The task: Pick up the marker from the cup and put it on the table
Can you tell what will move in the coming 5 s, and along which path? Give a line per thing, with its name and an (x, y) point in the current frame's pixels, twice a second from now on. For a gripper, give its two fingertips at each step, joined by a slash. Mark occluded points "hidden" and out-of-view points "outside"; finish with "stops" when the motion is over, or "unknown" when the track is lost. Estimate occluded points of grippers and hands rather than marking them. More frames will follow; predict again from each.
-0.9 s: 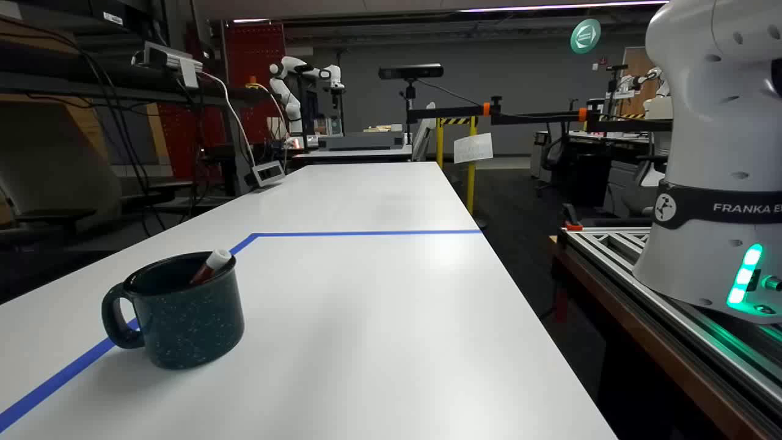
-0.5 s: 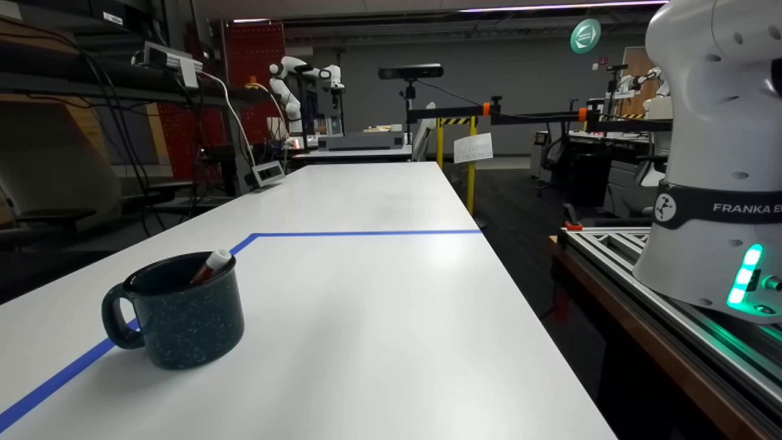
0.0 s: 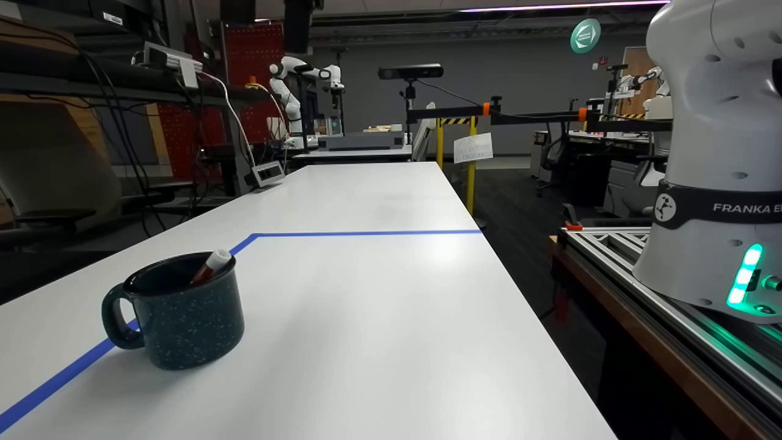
brown Expo marker: (192, 286) (192, 286) (192, 286) (192, 286) (192, 286) (192, 286) (192, 286) (190, 286) (186, 284) (195, 220) (210, 145)
gripper: (293, 55)/(243, 31) (267, 125)/(219, 126) (257, 171)/(213, 185) (248, 198)/(205, 219) (233, 219)/(192, 244) (225, 231)/(189, 253) (225, 246)/(195, 268) (219, 257)/(205, 267) (209, 256)/(197, 263) (215, 185)/(201, 189) (230, 121)/(217, 122)

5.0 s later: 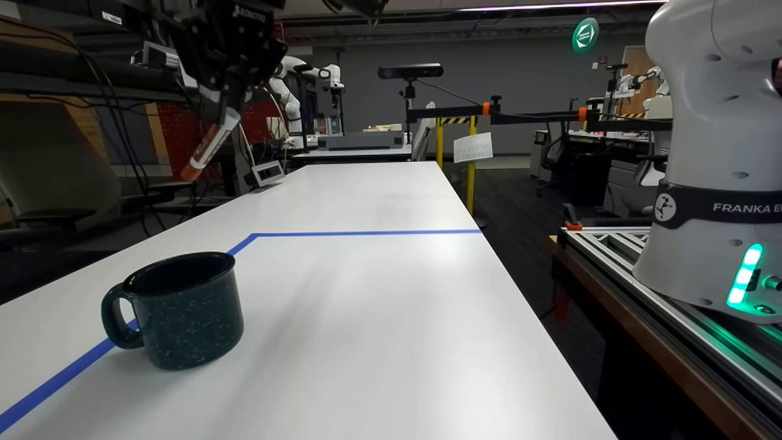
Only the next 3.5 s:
brown Expo marker: (210, 145) (247, 188) (261, 243) (276, 270) (286, 288) (281, 298) stops
gripper: (230, 121)/(217, 122) (263, 169)/(251, 172) (277, 225)/(266, 229) (297, 258)/(288, 263) (314, 290)/(305, 296) (311, 278)/(293, 291) (325, 205)/(290, 227) (333, 176)/(299, 197)

